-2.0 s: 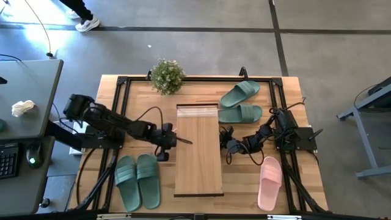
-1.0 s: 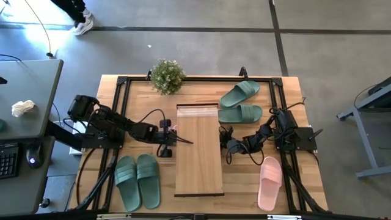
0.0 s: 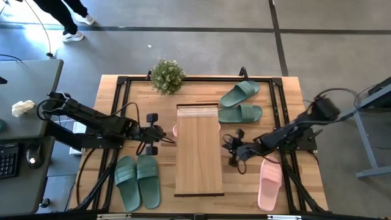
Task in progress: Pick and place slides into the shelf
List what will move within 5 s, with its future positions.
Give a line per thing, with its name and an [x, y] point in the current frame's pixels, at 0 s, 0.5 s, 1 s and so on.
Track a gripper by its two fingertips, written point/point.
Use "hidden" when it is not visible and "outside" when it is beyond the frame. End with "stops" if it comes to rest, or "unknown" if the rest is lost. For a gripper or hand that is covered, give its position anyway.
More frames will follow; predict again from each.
robot's left gripper: [166, 135]/[166, 135] [172, 148]/[172, 148] [169, 156]/[169, 156] [169, 156]/[169, 156] [166, 156]/[166, 156] stops
robot's right gripper: [222, 146]/[222, 146] [242, 157]/[242, 157] [261, 164]/[261, 164] [276, 180]/[278, 176] [274, 182]/[278, 177] [269, 186]/[273, 181] [271, 184]/[274, 181] [274, 184]/[277, 180] [272, 180]/[276, 177] [275, 173]/[279, 170] [275, 171]/[275, 171]

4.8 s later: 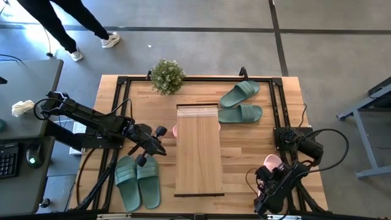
pink slide sandal: [269, 178] [261, 191] [252, 204] [243, 203] [225, 151] [205, 119] [201, 120] stops
robot's left gripper: [166, 156]/[166, 156] [165, 158]/[165, 159] [164, 161]/[164, 161] [162, 167]/[162, 167] [163, 147]/[163, 147] [171, 125]/[171, 127] [190, 126]/[184, 130] [196, 126]/[188, 129] [197, 121]/[189, 125] [200, 122]/[192, 127] [198, 126]/[193, 130]
robot's right gripper: [274, 171]/[277, 169] [270, 174]/[270, 174] [260, 192]/[260, 192] [244, 202]/[244, 202] [226, 136]/[226, 136] [209, 114]/[209, 114] stops

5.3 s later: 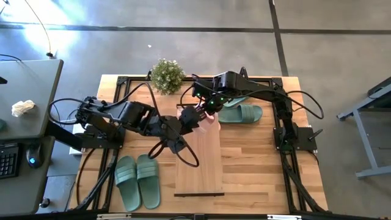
pink slide sandal: [201, 120] [201, 121] [200, 122] [199, 120] [197, 121] [198, 121] [198, 122] [197, 122] [193, 120] [177, 122] [171, 133]
robot's left gripper: [198, 126]/[193, 130] [200, 126]/[194, 132] [200, 124]/[194, 129] [200, 121]/[195, 126] [200, 124]/[195, 128] [199, 127]/[194, 131] [196, 129]/[194, 131] [194, 132]/[193, 133] [190, 130]/[188, 131] [167, 133]/[166, 134] [150, 140]/[149, 142]
robot's right gripper: [208, 112]/[208, 112] [208, 113]/[208, 113] [210, 114]/[210, 114] [205, 115]/[205, 115] [199, 114]/[199, 114] [200, 113]/[200, 113] [200, 113]/[200, 113] [199, 119]/[201, 116] [205, 114]/[208, 108] [214, 105]/[216, 95] [217, 116]/[217, 112]

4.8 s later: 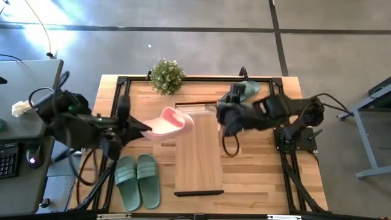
pink slide sandal: [166, 125] [178, 144] [190, 138] [201, 132] [212, 126] [216, 123] [216, 123] [217, 120] [219, 115] [214, 116] [214, 112]
robot's left gripper: [151, 131]/[151, 134] [155, 144]/[154, 146] [194, 138]/[193, 140] [193, 111]/[192, 113] [192, 113]/[191, 115] [193, 110]/[192, 112] [193, 110]/[192, 112] [194, 108]/[192, 112] [189, 92]/[186, 102] [176, 105]/[172, 111] [172, 113]/[168, 122]
robot's right gripper: [217, 107]/[219, 100] [230, 121]/[232, 118] [244, 139]/[246, 135] [256, 138]/[257, 133] [244, 141]/[250, 129] [238, 140]/[243, 130] [235, 135]/[238, 127] [237, 130]/[237, 130] [243, 122]/[243, 122] [240, 118]/[240, 117] [239, 115]/[239, 115]

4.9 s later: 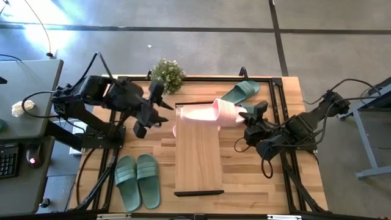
pink slide sandal: [214, 114] [216, 104] [217, 98] [216, 99] [214, 99] [214, 97] [214, 95] [215, 94] [215, 92] stops
robot's left gripper: [173, 110]/[169, 119] [168, 93]/[168, 97] [176, 95]/[176, 97] [181, 89]/[181, 90] [181, 96]/[182, 97] [181, 94]/[182, 95] [184, 94]/[185, 95] [185, 96]/[186, 96] [186, 94]/[187, 95] [190, 94]/[191, 95] [191, 95]/[193, 97]
robot's right gripper: [240, 115]/[240, 115] [240, 111]/[240, 111] [241, 98]/[241, 98] [238, 98]/[238, 98] [239, 98]/[239, 98] [239, 96]/[239, 96] [238, 94]/[238, 94] stops

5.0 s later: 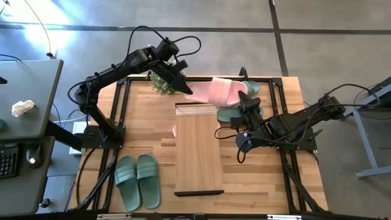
pink slide sandal: [217, 92] [217, 93] [218, 97] [211, 99] [186, 92] [161, 84] [152, 87] [145, 95] [150, 120] [149, 140] [155, 147]
robot's left gripper: [191, 95]/[193, 97] [192, 96]/[192, 96] [193, 94]/[193, 95] [182, 92]/[183, 92] [148, 93]/[148, 94] [135, 86]/[136, 86] [127, 78]/[128, 79] [126, 94]/[126, 95] [128, 113]/[129, 113] [129, 131]/[130, 131] [141, 134]/[141, 134]
robot's right gripper: [238, 92]/[238, 92] [238, 92]/[238, 92] [238, 99]/[239, 95] [248, 99]/[252, 92] [250, 104]/[254, 96] [251, 108]/[254, 100] [251, 111]/[254, 103] [251, 113]/[254, 105] [251, 114]/[254, 107] [252, 120]/[253, 113] [252, 120]/[253, 113]

